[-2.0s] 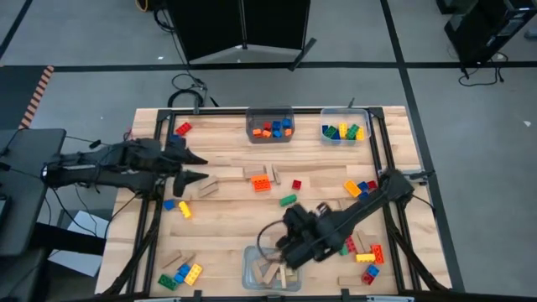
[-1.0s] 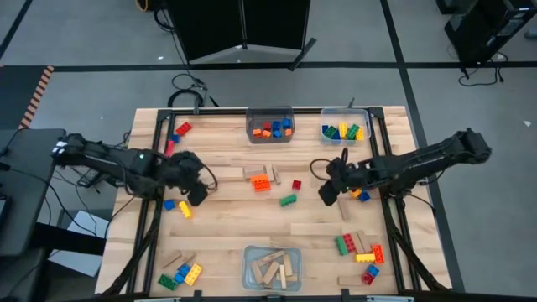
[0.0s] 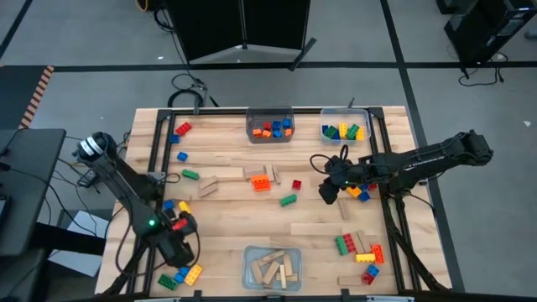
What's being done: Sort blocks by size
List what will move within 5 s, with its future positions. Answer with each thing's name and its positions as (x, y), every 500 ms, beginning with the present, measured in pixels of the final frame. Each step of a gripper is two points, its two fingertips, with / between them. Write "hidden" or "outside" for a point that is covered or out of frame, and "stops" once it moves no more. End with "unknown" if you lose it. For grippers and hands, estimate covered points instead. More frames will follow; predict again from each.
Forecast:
wooden block: hidden hidden hidden hidden hidden (270, 172) (288, 171) (290, 173) (290, 173) (288, 179) (288, 194)
robot's left gripper: (182, 236)/(187, 249) (187, 251)/(192, 263) (187, 251)/(191, 261) (203, 242)/(204, 244) (232, 193)/(234, 196) (270, 167)/(271, 170) (290, 167)/(291, 171) (291, 168)/(293, 171) (291, 166)/(294, 172) (285, 156)/(288, 166) (252, 152)/(255, 162)
robot's right gripper: (319, 187)/(323, 182) (318, 187)/(322, 183) (318, 188)/(322, 183) (315, 187)/(319, 182) (309, 186)/(312, 181) (296, 185)/(298, 178) (285, 189)/(286, 179) (280, 186)/(281, 179) (280, 184)/(281, 181) (281, 185)/(282, 183) (286, 196)/(288, 193)

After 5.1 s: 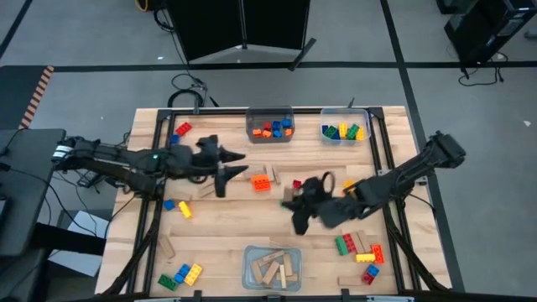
wooden block: (288, 197) (267, 243) hidden hidden hidden (258, 270) stops
robot's left gripper: (246, 156)/(248, 166) (228, 180)/(227, 189) (224, 188)/(222, 198) (224, 188)/(222, 198) (223, 178)/(224, 188) (227, 167)/(231, 176) (223, 169)/(229, 177) (202, 192)/(210, 197) (199, 191)/(208, 196) (182, 197)/(192, 200) (177, 208)/(187, 206)
robot's right gripper: (282, 203)/(284, 200) (267, 255)/(270, 253) (267, 281)/(272, 279) (265, 279)/(272, 276) (290, 242)/(296, 236) (324, 211)/(325, 210) (341, 202)/(344, 199) (341, 206)/(347, 199) stops

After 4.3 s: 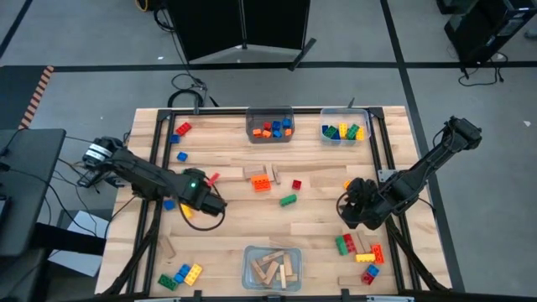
yellow toy brick: (185, 210) hidden hidden hidden hidden hidden (274, 154) (292, 146) (299, 139) (301, 135) (301, 134)
robot's left gripper: (186, 193)/(196, 197) (174, 205)/(185, 204) (180, 211)/(190, 208) (184, 216)/(194, 213) (183, 209)/(192, 208) (202, 209)/(207, 209) (257, 163)/(261, 166) (291, 143)/(293, 147) (305, 144)/(304, 148) (302, 138)/(301, 140) (301, 136)/(301, 140)
robot's right gripper: (339, 208)/(345, 201) (339, 209)/(344, 201) (339, 209)/(344, 202) (339, 212)/(344, 205) (339, 212)/(343, 205) (335, 212)/(339, 204) (325, 199)/(331, 194) (319, 165)/(324, 161) (307, 137)/(313, 133) (296, 132)/(301, 128) (297, 130)/(299, 128)

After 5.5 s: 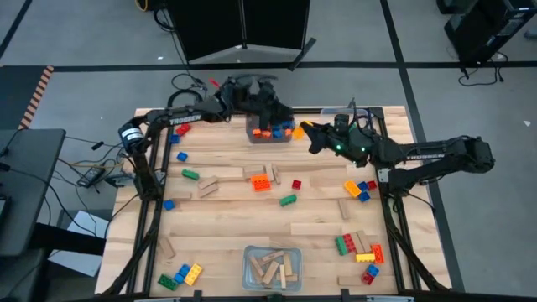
yellow toy brick: (301, 129) (326, 129) (341, 129) stops
robot's left gripper: (294, 112)/(293, 118) (271, 88)/(272, 92) (273, 96)/(274, 100) (273, 96)/(274, 101) (280, 106)/(281, 115) (277, 116)/(280, 126) (281, 127)/(282, 135) (273, 143)/(274, 154) (267, 154)/(268, 167) stops
robot's right gripper: (301, 123)/(304, 122) (336, 114)/(341, 115) (340, 122)/(345, 122) (336, 123)/(345, 122) (344, 131)/(355, 129) (349, 171)/(363, 165) (363, 218)/(376, 212) (361, 239)/(374, 233) (363, 242)/(375, 236) stops

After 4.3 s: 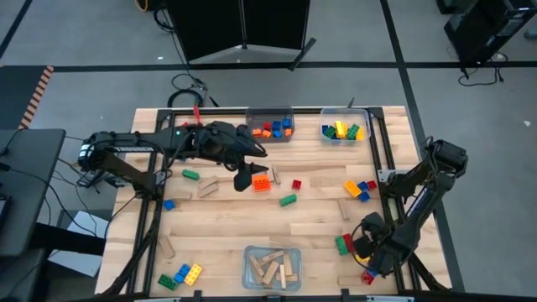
robot's left gripper: (266, 155)/(268, 168) (266, 155)/(268, 167) (267, 155)/(268, 168) (249, 162)/(249, 174) (214, 168)/(213, 180) (206, 175)/(203, 186) (206, 178)/(202, 189) (207, 174)/(203, 186) (207, 173)/(203, 185) (207, 170)/(205, 181) (207, 168)/(205, 180)
robot's right gripper: (369, 242)/(382, 236) (364, 244)/(376, 239) (367, 243)/(372, 241) (372, 250)/(378, 248) (326, 243)/(332, 242) (284, 267)/(291, 265) (281, 268)/(290, 265) (280, 220)/(290, 215) (272, 170)/(284, 163) (270, 175)/(281, 169) (273, 178)/(283, 173)

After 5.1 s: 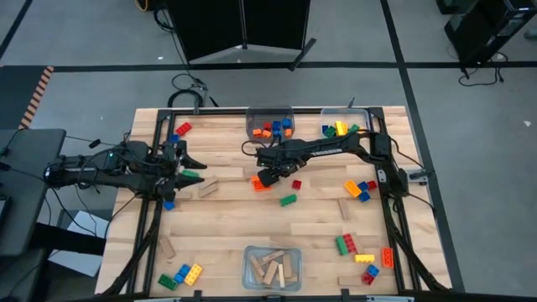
wooden block: (276, 174) hidden hidden hidden (274, 266) stops
robot's left gripper: (207, 168)/(205, 180) (207, 169)/(205, 180) (207, 168)/(205, 179) (208, 166)/(206, 178) (208, 166)/(206, 177) (208, 148)/(212, 157) (218, 147)/(225, 153) (217, 140)/(224, 146) (203, 132)/(211, 135) (191, 129)/(201, 131) (183, 131)/(190, 138)
robot's right gripper: (274, 178)/(283, 173) (278, 176)/(281, 174) (278, 206)/(281, 204) (279, 261)/(281, 259) (278, 265)/(285, 260) (306, 232)/(312, 227) (329, 209)/(333, 205) (329, 200)/(331, 194) (318, 190)/(321, 185) (315, 182)/(318, 178) (315, 181)/(318, 177)

